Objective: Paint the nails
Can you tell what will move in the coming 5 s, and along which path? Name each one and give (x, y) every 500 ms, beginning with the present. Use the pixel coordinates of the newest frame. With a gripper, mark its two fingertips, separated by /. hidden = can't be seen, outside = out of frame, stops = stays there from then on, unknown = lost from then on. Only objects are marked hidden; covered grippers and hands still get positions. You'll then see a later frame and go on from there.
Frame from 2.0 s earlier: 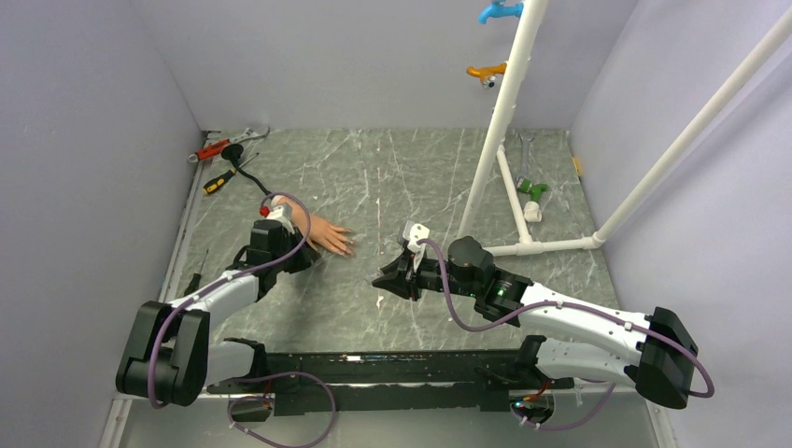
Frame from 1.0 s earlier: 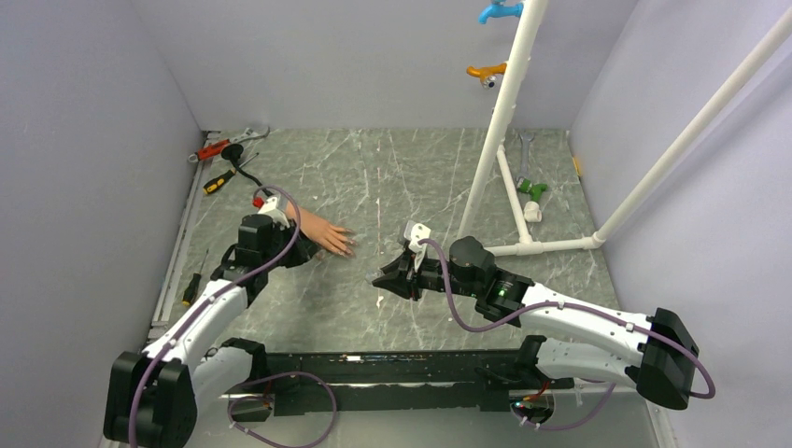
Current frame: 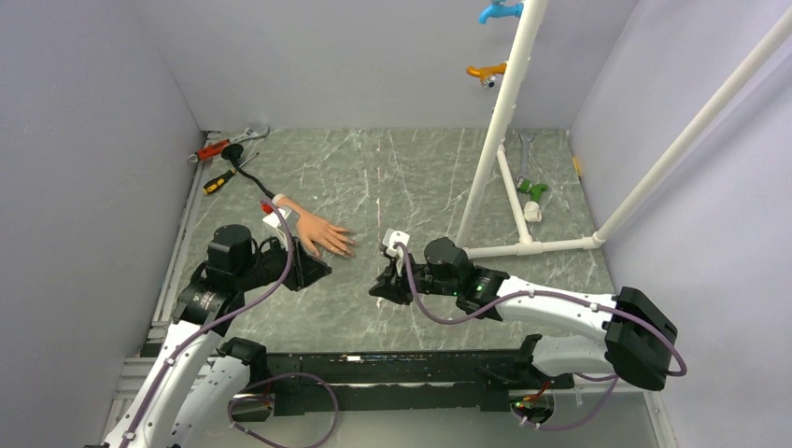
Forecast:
nail polish bottle: (376, 282) (371, 285) (367, 289) (364, 292) stops
robot's left gripper: (327, 266)/(330, 268) (332, 273)/(334, 275) (339, 281)/(341, 283) (341, 284)/(343, 287) (341, 284)/(344, 287) (343, 286)/(345, 288) (345, 286)/(347, 289) (347, 288)/(349, 291) stops
robot's right gripper: (371, 289)/(373, 284) (365, 291)/(367, 286) (361, 294)/(363, 289) (359, 299)/(360, 294) stops

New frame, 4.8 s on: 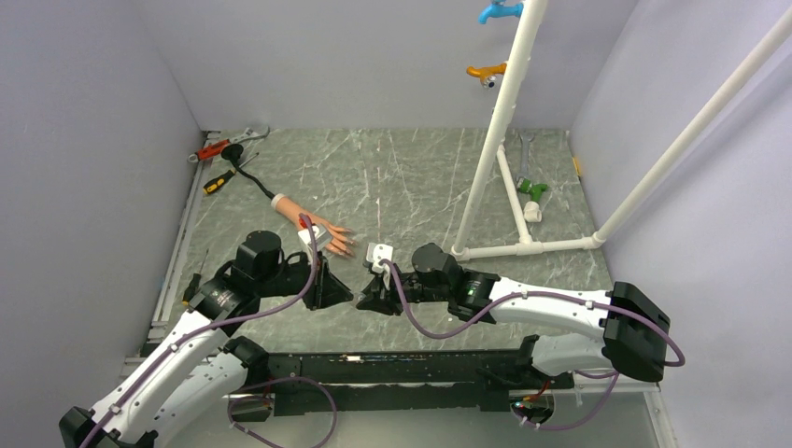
robot's left gripper: (350, 293)/(352, 296) (350, 294)/(352, 297) (350, 295)/(352, 298) (343, 281)/(358, 303) (331, 265)/(347, 286) (335, 275)/(348, 286) (344, 286)/(353, 294) (344, 283)/(353, 290) (345, 282)/(354, 289) (347, 284)/(353, 288) (350, 286)/(353, 289)

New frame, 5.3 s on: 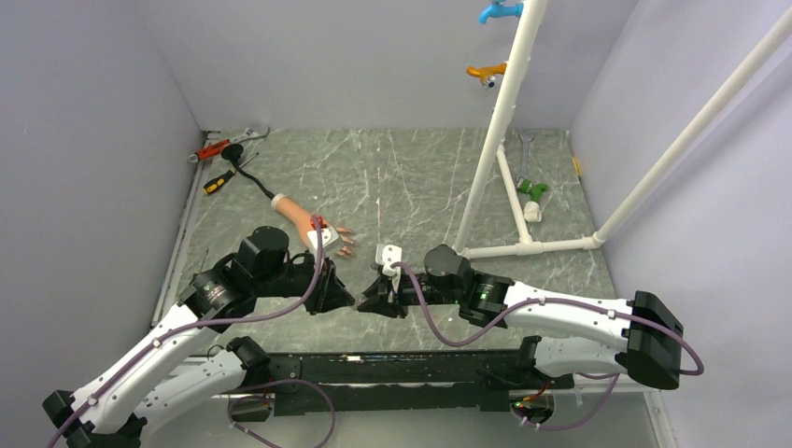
nail polish bottle: (361, 299) (360, 299) (360, 298) (361, 299) (360, 299) (360, 299) (360, 302) (360, 310) (359, 323) (359, 318) (362, 299)
nail polish brush cap: (348, 292) (346, 292) (346, 291) (348, 292) (348, 292) (348, 292) (348, 294) (349, 300) (347, 314) (347, 309) (349, 292)
robot's left gripper: (352, 297)/(354, 301) (346, 289)/(355, 319) (340, 281)/(350, 298) (345, 285)/(353, 297) (337, 280)/(351, 295) (343, 287)/(350, 296) (350, 295)/(353, 298) (351, 304)/(352, 308) (351, 323)/(352, 328) (345, 287)/(359, 318) (340, 278)/(359, 297)
robot's right gripper: (358, 304)/(359, 297) (357, 306)/(357, 300) (357, 304)/(357, 298) (358, 306)/(359, 299) (357, 305)/(358, 298) (357, 305)/(358, 298) (358, 305)/(358, 299) (357, 314)/(357, 308) (358, 335)/(356, 328) (356, 330)/(355, 324) (358, 305)/(359, 298)

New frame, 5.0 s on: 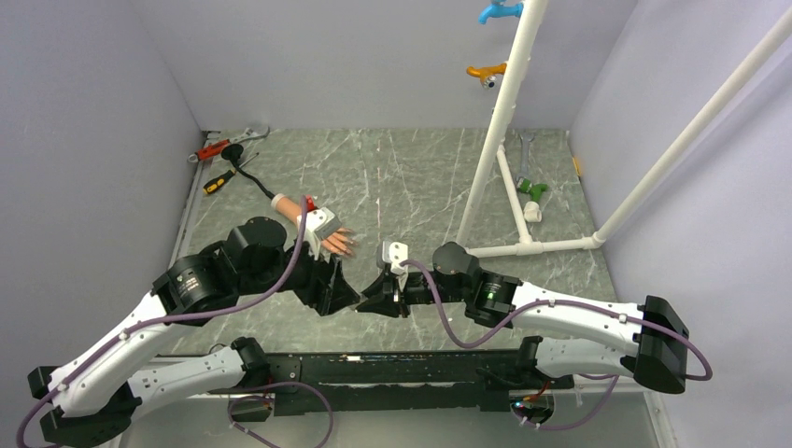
nail polish bottle: (361, 299) (365, 297) (365, 296) (363, 301) (362, 311) (361, 316) (361, 309) (363, 299) (363, 300) (364, 302) (365, 310)
nail polish brush cap: (349, 292) hidden hidden hidden (350, 308) (349, 308) (347, 302) (350, 295) hidden hidden (354, 301)
robot's left gripper: (340, 278)/(359, 297) (346, 282)/(360, 292) (352, 291)/(359, 296) (354, 294)/(357, 297) (354, 308)/(356, 313) (350, 298)/(356, 329) (339, 282)/(353, 308) (341, 285)/(355, 301) (348, 293)/(356, 301) (353, 297)/(356, 300) (357, 307)/(359, 312)
robot's right gripper: (357, 305)/(358, 298) (361, 302)/(362, 296) (360, 300)/(361, 293) (360, 301)/(361, 294) (361, 317)/(360, 310) (359, 326)/(358, 319) (358, 314)/(358, 307) (358, 306)/(359, 299) (359, 305)/(360, 298) (359, 306)/(360, 300) (362, 316)/(363, 309)

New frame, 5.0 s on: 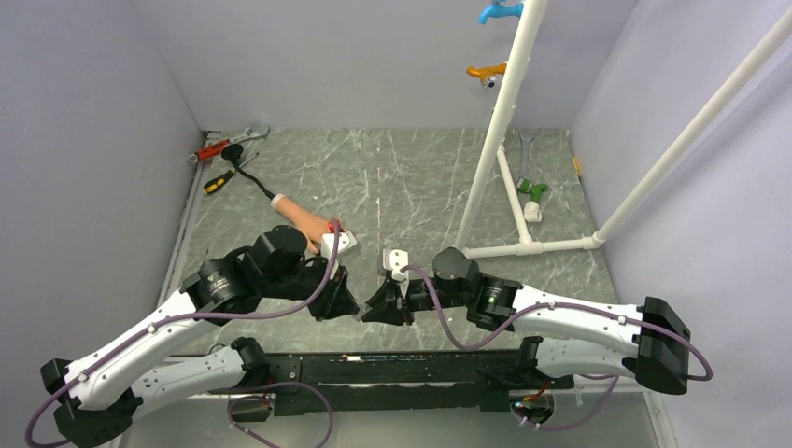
nail polish bottle: (365, 309) (365, 318) (365, 309) (365, 297) (364, 292) (364, 290) (365, 290) (367, 292) (367, 297) stops
nail polish brush cap: (354, 301) (354, 309) (351, 303) (351, 290) (350, 285) hidden hidden hidden hidden (354, 297) (354, 293)
robot's left gripper: (356, 305)/(359, 309) (359, 310)/(361, 326) (340, 277)/(355, 313) (326, 273)/(353, 293) (332, 276)/(355, 290) (347, 278)/(360, 286) (350, 283)/(360, 289) (355, 288)/(359, 290) (358, 296)/(361, 299) (356, 305)/(358, 311) (347, 288)/(356, 321)
robot's right gripper: (362, 314)/(362, 307) (363, 324)/(362, 317) (362, 317)/(362, 310) (362, 299)/(363, 293) (361, 297)/(363, 290) (361, 296)/(363, 290) (361, 296)/(363, 289) (362, 296)/(364, 289) (364, 304)/(365, 297) (362, 314)/(363, 307) (361, 313)/(361, 306)

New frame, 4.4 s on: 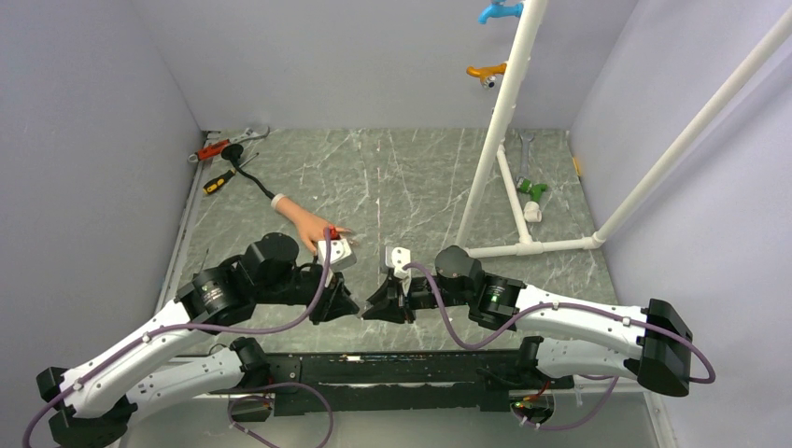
robot's left gripper: (357, 304)/(358, 309) (352, 292)/(359, 324) (343, 280)/(356, 304) (347, 282)/(360, 297) (353, 285)/(363, 296) (358, 287)/(363, 293) (359, 291)/(362, 294) (359, 300)/(361, 305) (355, 298)/(361, 323) (339, 277)/(354, 310) (342, 283)/(357, 302)

